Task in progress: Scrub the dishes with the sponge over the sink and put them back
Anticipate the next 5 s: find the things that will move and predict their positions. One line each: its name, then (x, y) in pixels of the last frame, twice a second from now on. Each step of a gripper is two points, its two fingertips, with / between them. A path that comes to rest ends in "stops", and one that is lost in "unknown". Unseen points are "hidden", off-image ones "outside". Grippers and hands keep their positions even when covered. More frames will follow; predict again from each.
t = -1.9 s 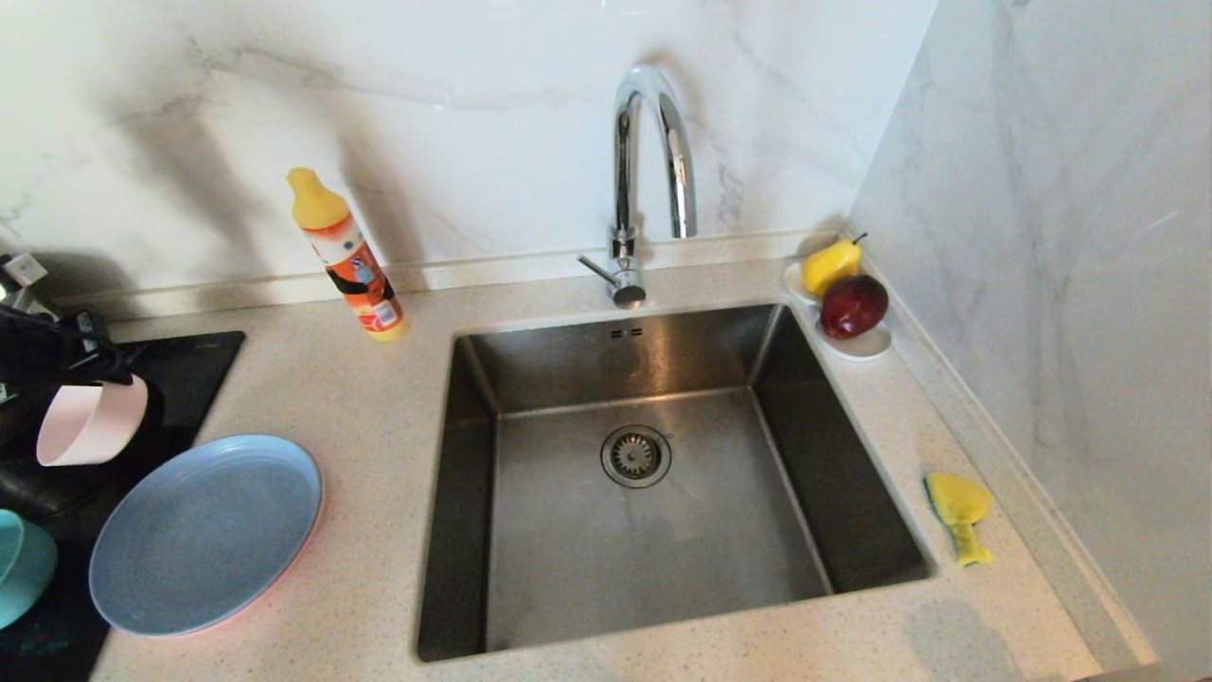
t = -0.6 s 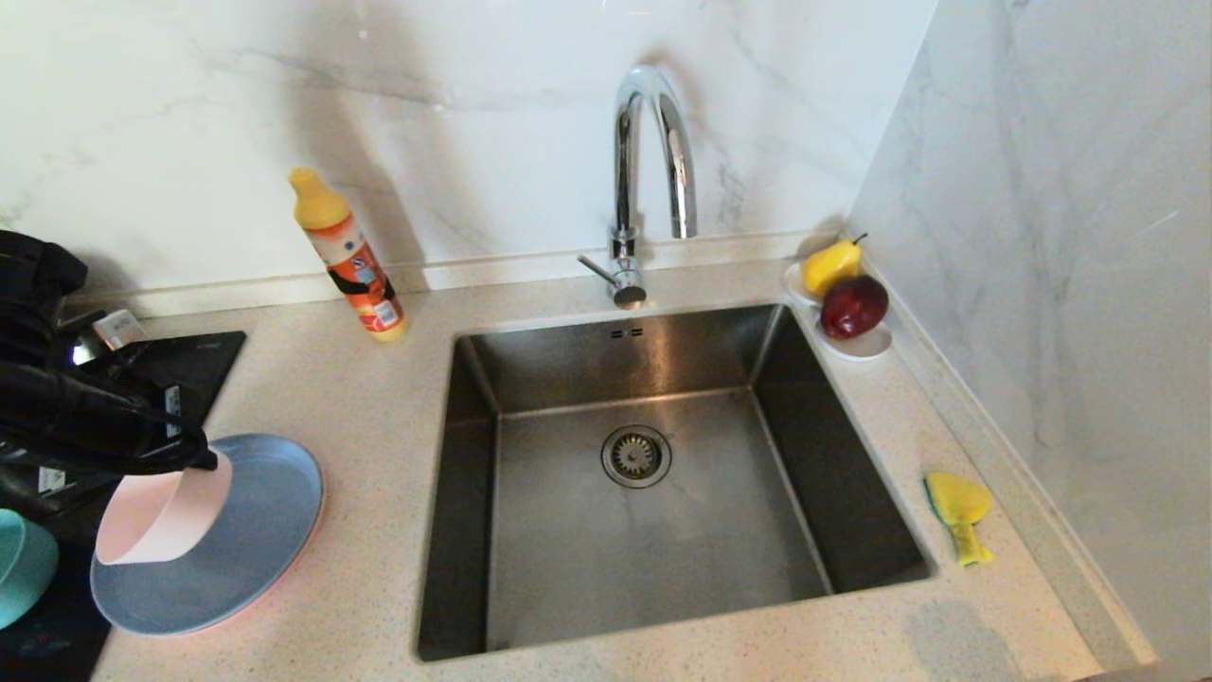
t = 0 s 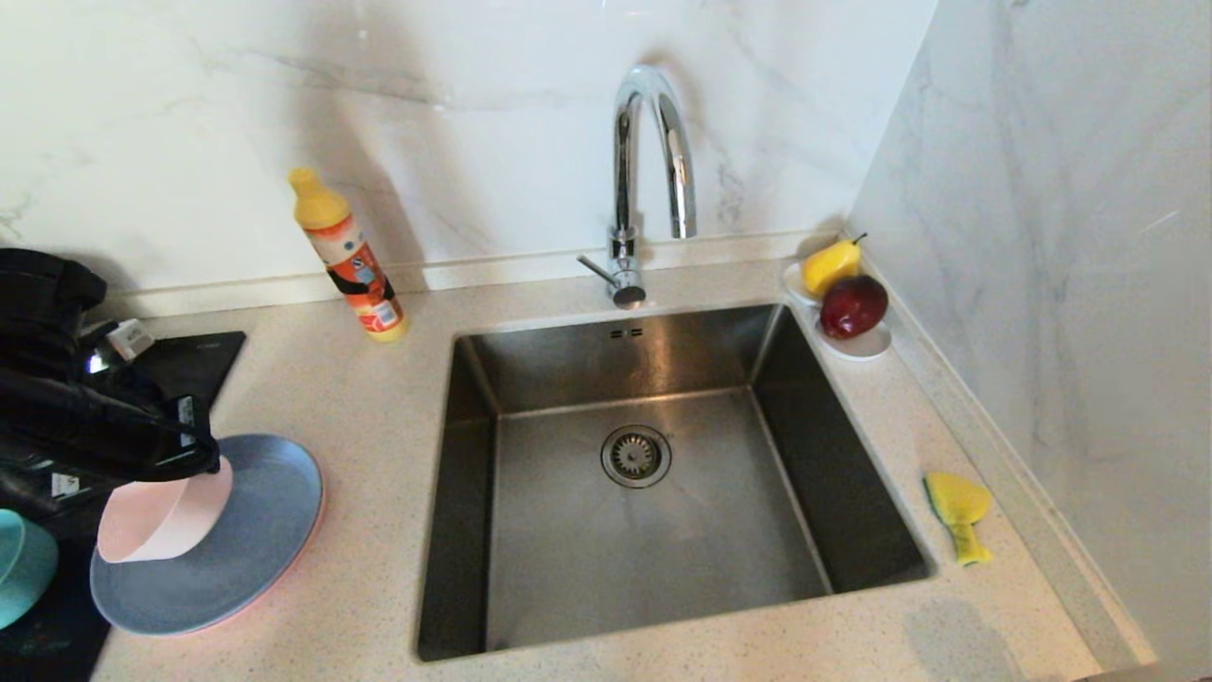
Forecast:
teal bowl: (2, 570) (2, 570) (2, 570) (2, 570) (2, 570) (2, 572) (2, 577) (0, 591) (0, 612) (0, 611) (7, 567)
robot's left gripper: (207, 468)/(208, 468) (190, 473)/(246, 452) (108, 412)/(153, 392) outside outside/(2, 517) outside/(15, 526) outside/(39, 537) outside/(52, 555) (4, 591)/(9, 587) outside (29, 509)/(31, 508)

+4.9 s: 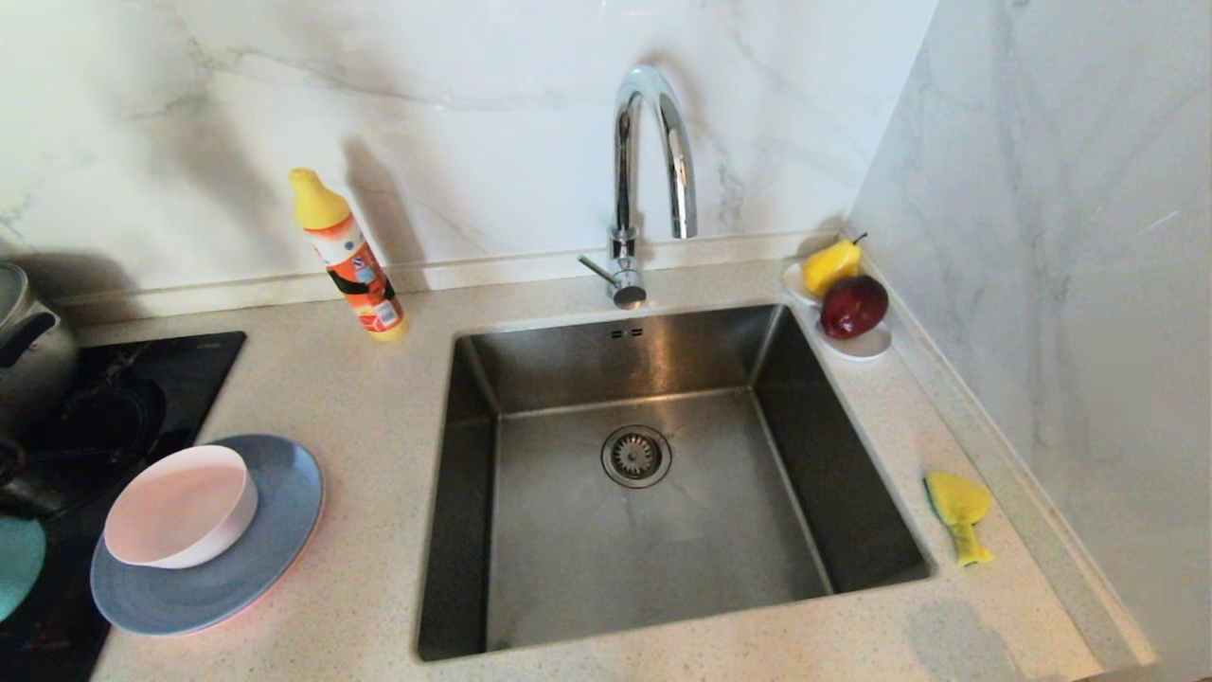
teal bowl: (0, 570) (54, 547) (108, 524) (159, 502) (164, 502) stops
robot's left gripper: (15, 522)/(17, 521) (135, 455)/(137, 455) (200, 453)/(201, 452) (216, 463)/(218, 462) (189, 477)/(247, 443) (191, 349)/(217, 332) (262, 163)/(263, 163) (56, 196)/(58, 197) outside outside outside

